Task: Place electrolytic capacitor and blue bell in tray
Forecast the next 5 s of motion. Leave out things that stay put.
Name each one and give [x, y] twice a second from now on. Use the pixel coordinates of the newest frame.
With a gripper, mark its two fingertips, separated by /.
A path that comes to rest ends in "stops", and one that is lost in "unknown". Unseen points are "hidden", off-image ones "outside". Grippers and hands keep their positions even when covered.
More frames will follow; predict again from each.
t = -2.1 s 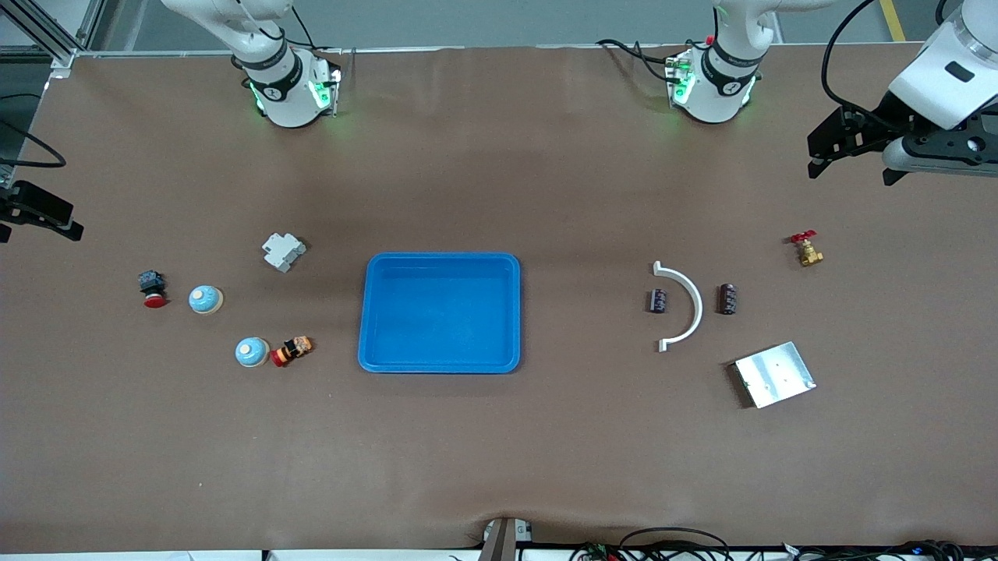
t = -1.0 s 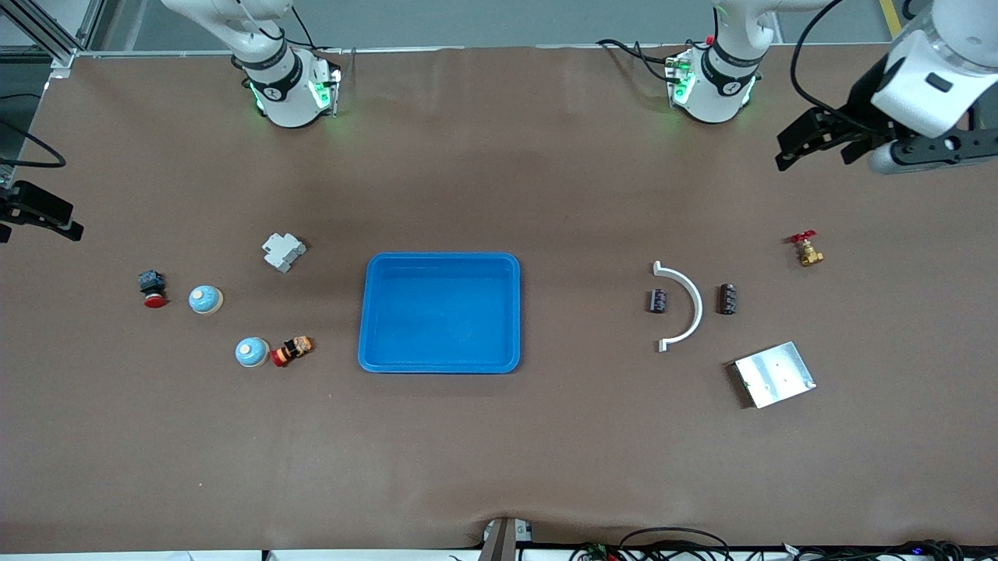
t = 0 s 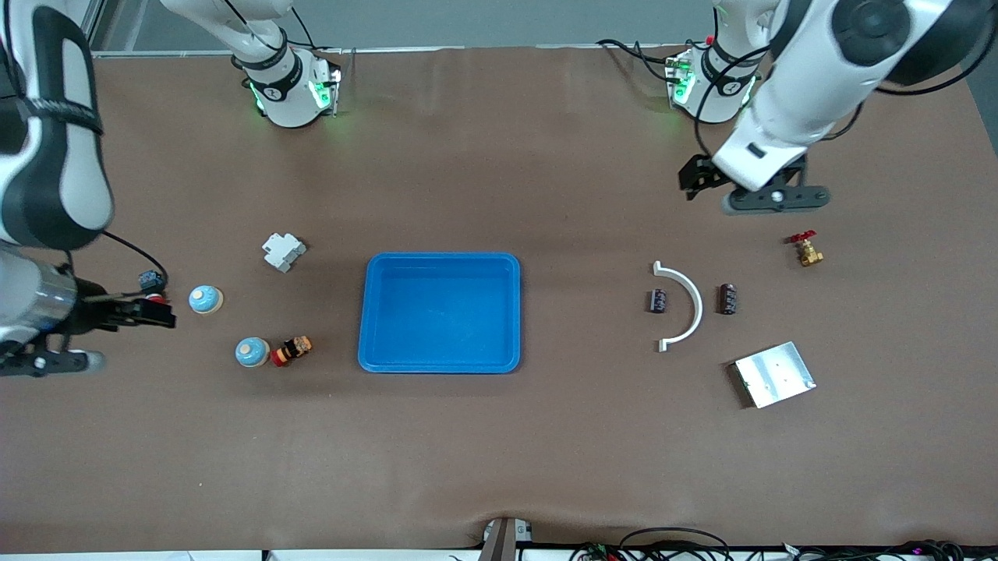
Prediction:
light blue bell: [251, 352] [251, 352] [251, 352] [251, 352] [250, 353] [249, 353] [247, 354] [269, 344] [344, 321] [387, 304] [392, 301]
robot's left gripper: [690, 196]/[745, 193] [669, 220]/[719, 222] [660, 245]/[706, 248] [660, 267]/[703, 271] [649, 282]/[691, 287] [642, 290]/[682, 296] [643, 296]/[683, 301] [640, 299]/[679, 304] [648, 306]/[670, 307] [653, 308]/[667, 308] [645, 314]/[658, 307]
robot's right gripper: [120, 326]/[172, 323] [193, 350]/[237, 342] [211, 361]/[251, 345] [225, 357]/[264, 341] [226, 359]/[265, 343] [230, 360]/[268, 343] [236, 358]/[262, 347] [245, 348]/[273, 336] [334, 318]/[364, 315] [376, 293]/[404, 292] [385, 288]/[413, 287]

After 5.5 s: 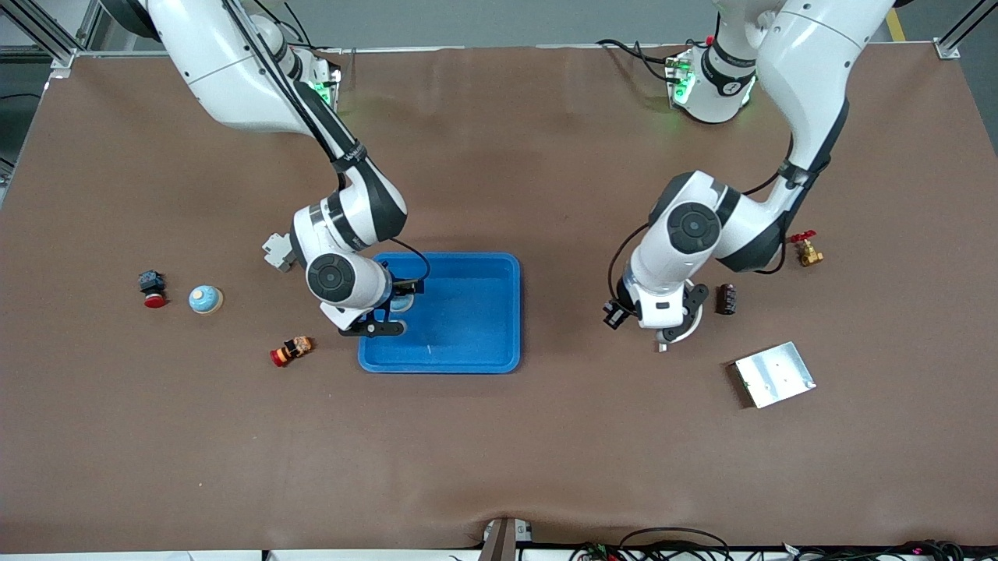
light blue bell: [206, 299] [206, 299] [206, 299] [206, 299] [206, 299] [206, 299] [206, 299] [206, 299] [217, 307] [261, 320] [338, 322]
black electrolytic capacitor: [614, 318] [583, 324] [547, 326] [527, 336] [508, 339] [479, 334] stops
robot's left gripper: [611, 321]/[620, 310] [576, 328]/[582, 314] [544, 328]/[547, 314] [527, 343]/[527, 328] [509, 340]/[509, 326] [478, 344]/[479, 330] [473, 353]/[475, 340] [473, 351]/[475, 338] [476, 347]/[479, 332] [481, 350]/[489, 315] [491, 350]/[503, 313]
robot's right gripper: [375, 289]/[413, 288] [323, 308]/[365, 308] [201, 325]/[246, 322] [185, 316]/[228, 314] [169, 306]/[212, 304] [184, 300]/[224, 299] [184, 301]/[224, 300] [195, 301]/[223, 300] [192, 306]/[220, 303] [239, 326]/[270, 324] [331, 318]/[360, 324]

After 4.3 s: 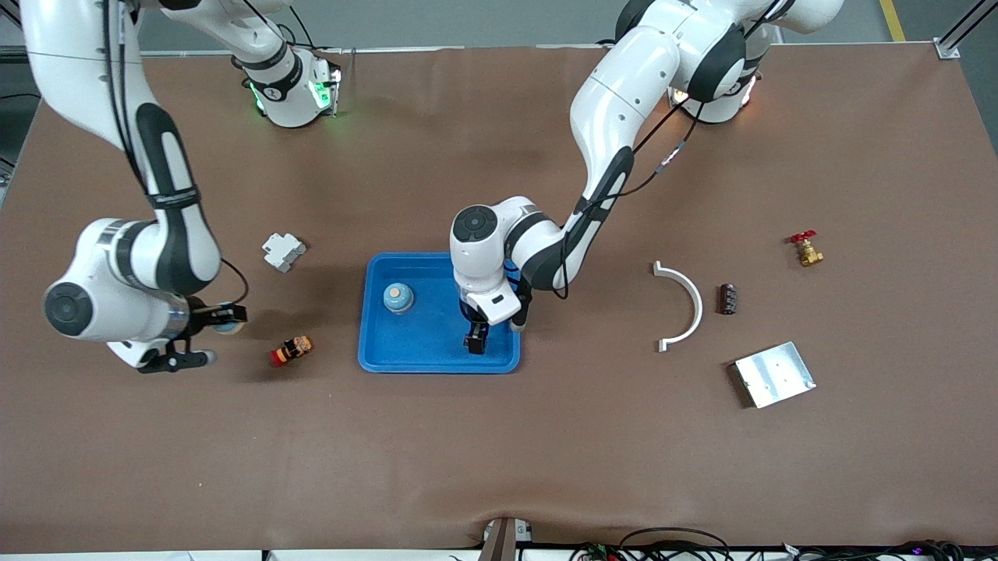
light blue bell: [228, 319] [319, 321] [372, 324] [389, 328] [393, 334] stops
robot's left gripper: [478, 351]/[485, 320] [485, 351]/[495, 315] [511, 349]/[525, 310] [549, 345]/[569, 308] [605, 330]/[632, 293] [607, 324]/[643, 296] [610, 312]/[655, 295] [626, 299]/[674, 291] [649, 293]/[697, 290] [670, 293]/[715, 295] [706, 292]/[750, 298]
robot's right gripper: [212, 320]/[241, 316] [304, 322]/[333, 325] [359, 321]/[386, 329] [375, 324]/[402, 332] [378, 329]/[407, 338] [357, 335]/[396, 345] [248, 335]/[293, 340] [105, 284]/[155, 288] [25, 237]/[89, 239] [33, 240]/[100, 240] [29, 231]/[92, 233]

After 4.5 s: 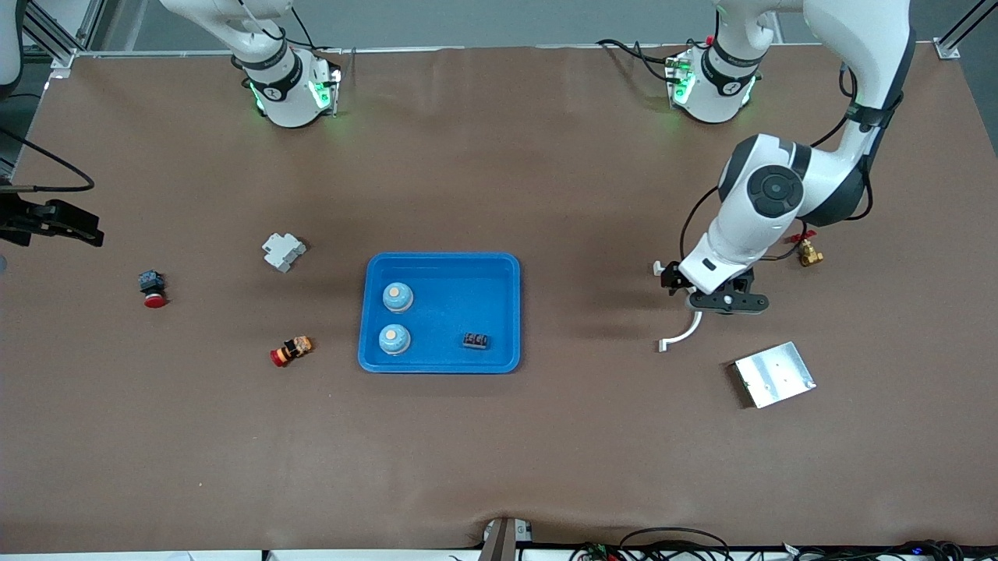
black electrolytic capacitor: hidden hidden hidden [727, 299] [727, 299] [730, 300] [741, 305] [750, 306] [756, 303] [718, 293] [639, 271]
robot's left gripper: [672, 293]/[718, 295] [708, 292]/[751, 298] [715, 287]/[758, 294] [715, 289]/[757, 296] [713, 293]/[753, 300] [719, 296]/[749, 301] [736, 301]/[750, 303] [752, 312]/[765, 311] [760, 306]/[773, 302] [710, 296]/[720, 287] [629, 278]/[636, 266]
robot's right gripper: [32, 240]/[100, 240] [28, 231]/[92, 233] [28, 230]/[91, 232] [23, 229]/[88, 230] [16, 226]/[82, 228] [16, 227]/[82, 228] [8, 233]/[75, 233] [4, 235]/[72, 232] [2, 234]/[70, 232] [10, 233]/[77, 236] outside/[67, 241]

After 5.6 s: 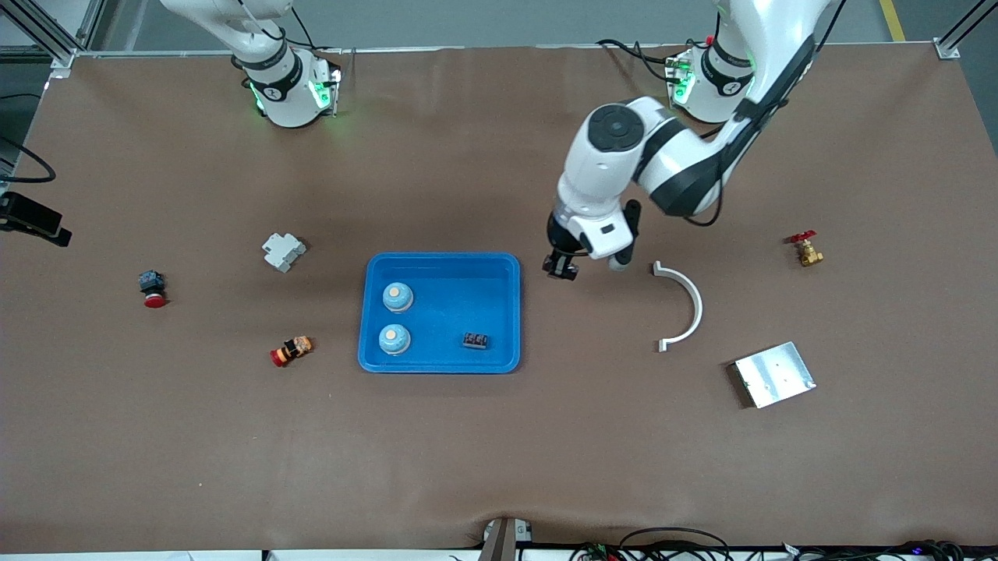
black electrolytic capacitor: [561, 270] [518, 291] [496, 299] [485, 299] stops
robot's left gripper: [552, 276]/[556, 263] [512, 297]/[513, 284] [491, 306]/[493, 294] [479, 307]/[481, 295] [474, 305]/[476, 294] [477, 306]/[479, 295] [478, 306]/[480, 295] [479, 306]/[481, 295] [476, 311]/[481, 288] [475, 323]/[483, 287] [500, 333]/[511, 293]

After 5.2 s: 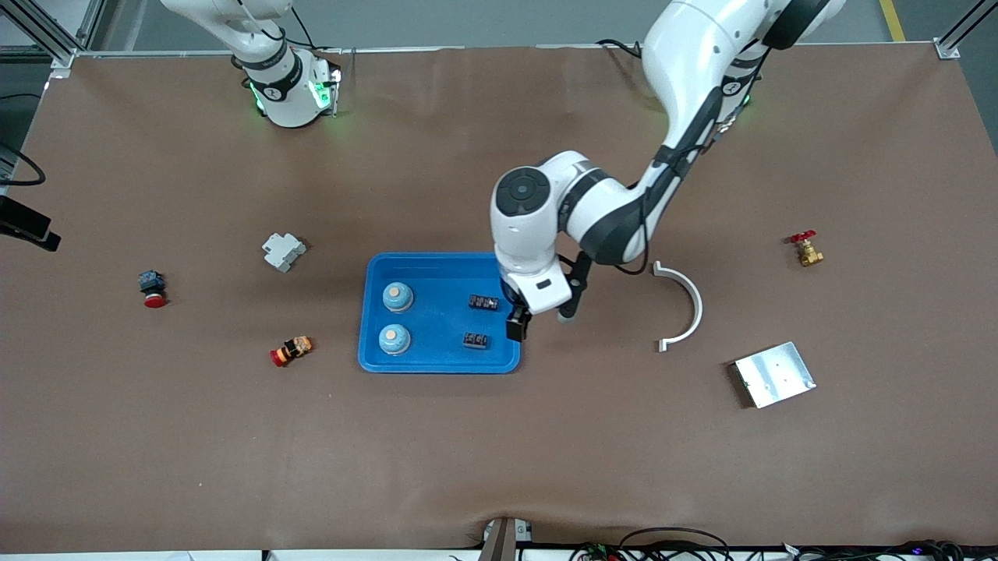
robot's left gripper: [521, 336]/[536, 296] [585, 334]/[616, 301] [664, 331]/[714, 322] [731, 332]/[784, 334] [739, 327]/[793, 329] [744, 297]/[801, 302] [784, 253]/[847, 259] [807, 225]/[872, 228] [815, 195]/[882, 200] [810, 193]/[876, 199] [816, 191]/[884, 197]

